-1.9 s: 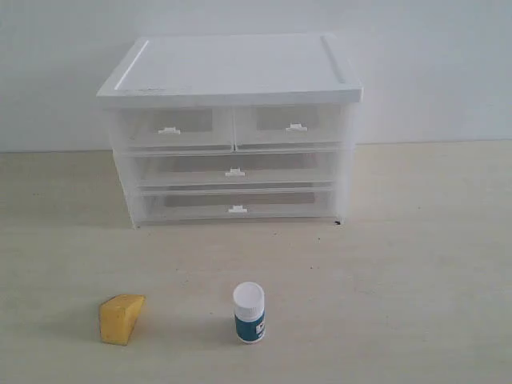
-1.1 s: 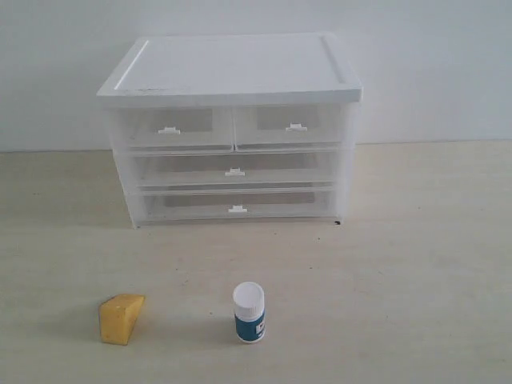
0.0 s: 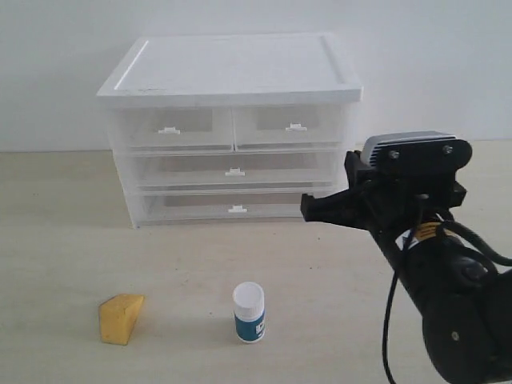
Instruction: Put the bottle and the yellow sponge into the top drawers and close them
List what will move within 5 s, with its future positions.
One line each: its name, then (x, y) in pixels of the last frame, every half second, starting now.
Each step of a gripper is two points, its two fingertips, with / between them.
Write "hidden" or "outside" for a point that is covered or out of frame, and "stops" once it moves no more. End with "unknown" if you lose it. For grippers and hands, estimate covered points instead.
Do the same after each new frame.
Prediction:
small clear plastic drawer: (289, 124) (289, 124) (289, 124) (289, 124) (289, 124) (289, 124) (290, 126) (295, 139) (296, 147) (300, 150) (300, 150)
robot's right gripper: (348, 158)/(348, 158) (298, 151)/(313, 149) (276, 133)/(328, 128) (274, 139)/(323, 134) (278, 126)/(327, 122) (287, 125)/(307, 122) (284, 131)/(305, 129) (283, 149)/(306, 147) (283, 164)/(307, 160) (266, 181)/(335, 174) (233, 244)/(297, 222)

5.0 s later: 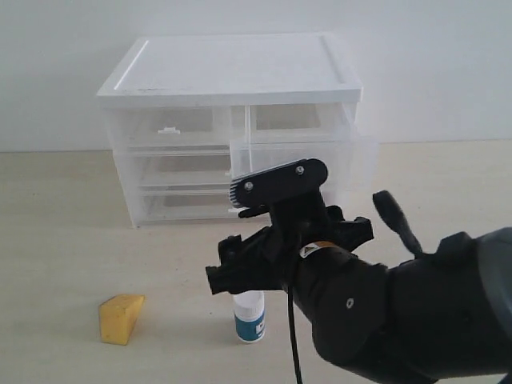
white bottle with teal label: (249, 312) (249, 312) (249, 312) (249, 312) (251, 312) (252, 311) (253, 310) (257, 309) (230, 277) (210, 189) (236, 80)
robot's right gripper: (233, 244)/(297, 222) (224, 306)/(256, 284) (311, 303)/(356, 263) (238, 309)/(293, 264) (225, 312)/(272, 273) (224, 309)/(265, 272) (233, 313)/(267, 282) (242, 309)/(262, 289) (217, 287)/(237, 265) (161, 211)/(174, 177) (241, 65)/(253, 41)

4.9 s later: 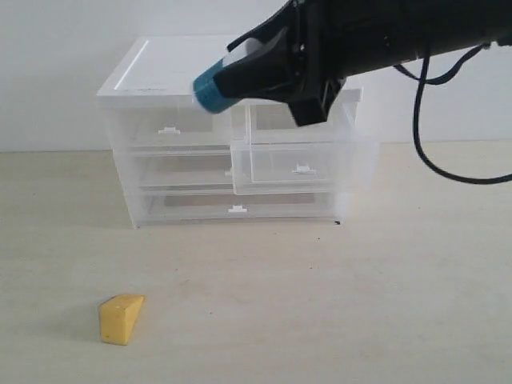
white bottle with teal label: (229, 76) (263, 95) (297, 114) (298, 113) (304, 134) (310, 158) stops
robot's right gripper: (221, 79)/(233, 54) (291, 72)/(299, 61) (289, 111)/(297, 104) (290, 106)/(299, 104) (288, 108)/(301, 104) (288, 106)/(304, 100) (311, 90)/(326, 82) (364, 88)/(364, 88) (448, 118)/(448, 118) (465, 44)/(465, 44) (431, 92)/(431, 92)

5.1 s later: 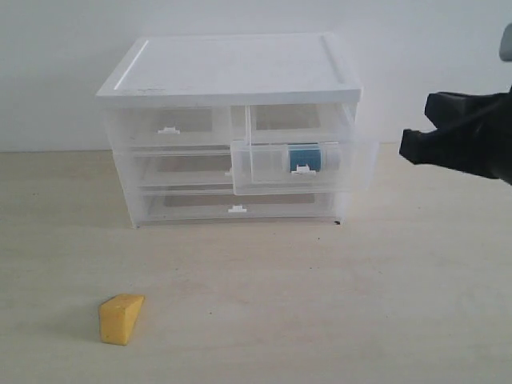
white bottle with teal label: (310, 158) (310, 158) (310, 158) (310, 155) (310, 148) (309, 138) hidden (304, 122) hidden hidden (304, 122)
small clear plastic drawer: (300, 150) (300, 150) (300, 150) (300, 149) (299, 144) (296, 136) (293, 130) (291, 126) stops
robot's right gripper: (430, 104)/(430, 104) (369, 161)/(369, 161) (316, 178)/(316, 178) (297, 161)/(297, 161) (304, 144)/(304, 144) (304, 129)/(304, 129) (284, 127)/(284, 127) (293, 114)/(293, 114) (261, 133)/(261, 133) (291, 201)/(291, 201) (323, 144)/(323, 144)

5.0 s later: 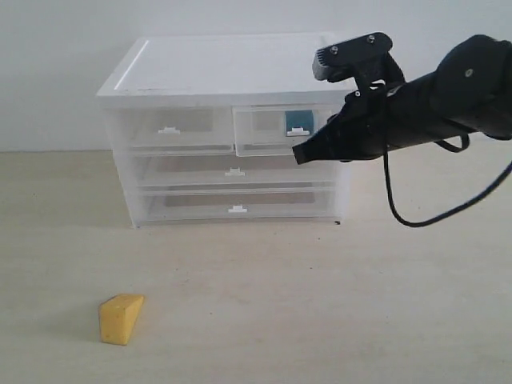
robot's right gripper: (323, 144)/(323, 144) (301, 124)/(301, 124) (310, 128)/(310, 128) (461, 147)/(461, 147) outside outside outside outside outside outside outside

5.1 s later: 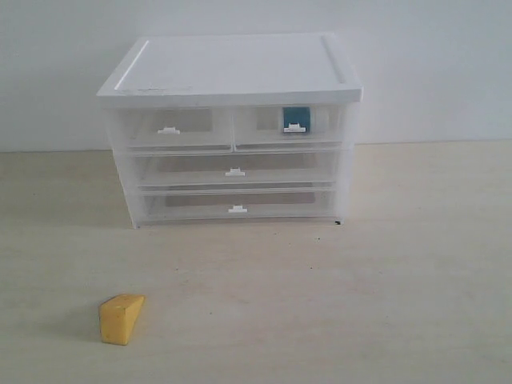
robot's left gripper: outside outside outside outside outside (20, 132)/(24, 132) (83, 139)/(86, 139) (134, 141)/(137, 141) (148, 144)/(197, 152) (133, 143)/(183, 146) (140, 130)/(185, 128)

